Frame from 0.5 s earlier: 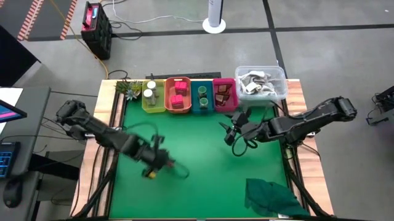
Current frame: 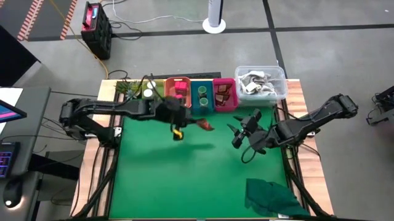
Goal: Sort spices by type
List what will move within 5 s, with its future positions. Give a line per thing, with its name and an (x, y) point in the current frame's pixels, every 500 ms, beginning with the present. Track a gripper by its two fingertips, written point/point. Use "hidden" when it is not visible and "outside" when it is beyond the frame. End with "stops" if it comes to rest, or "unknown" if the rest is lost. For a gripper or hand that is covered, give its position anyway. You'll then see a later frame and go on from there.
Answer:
red-brown spice packet: (204, 125) (212, 111) (220, 98) (221, 100) (227, 103) stops
robot's left gripper: (195, 123)/(195, 123) (211, 109)/(211, 109) (217, 96)/(217, 96) (217, 96)/(217, 96) (217, 97)/(218, 100) (219, 103)/(219, 107) (198, 127)/(198, 130) (182, 125)/(182, 128) (172, 129)/(173, 133) (165, 128)/(165, 131) (163, 129)/(163, 132)
robot's right gripper: (227, 125)/(233, 117) (234, 125)/(241, 118) (236, 124)/(243, 117) (237, 122)/(243, 115) (236, 123)/(243, 116) (239, 126)/(245, 118) (238, 122)/(244, 116) (237, 115)/(240, 110) (246, 113)/(249, 108) (253, 113)/(255, 108) (252, 114)/(254, 109)

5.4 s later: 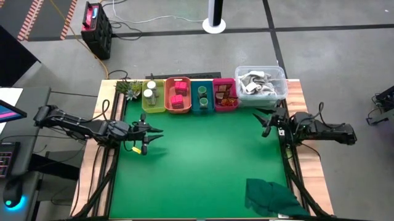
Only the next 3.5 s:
robot's left gripper: (163, 132)/(163, 135) (163, 135)/(163, 138) (162, 133)/(162, 134) (154, 138)/(154, 138) (151, 142)/(151, 142) stops

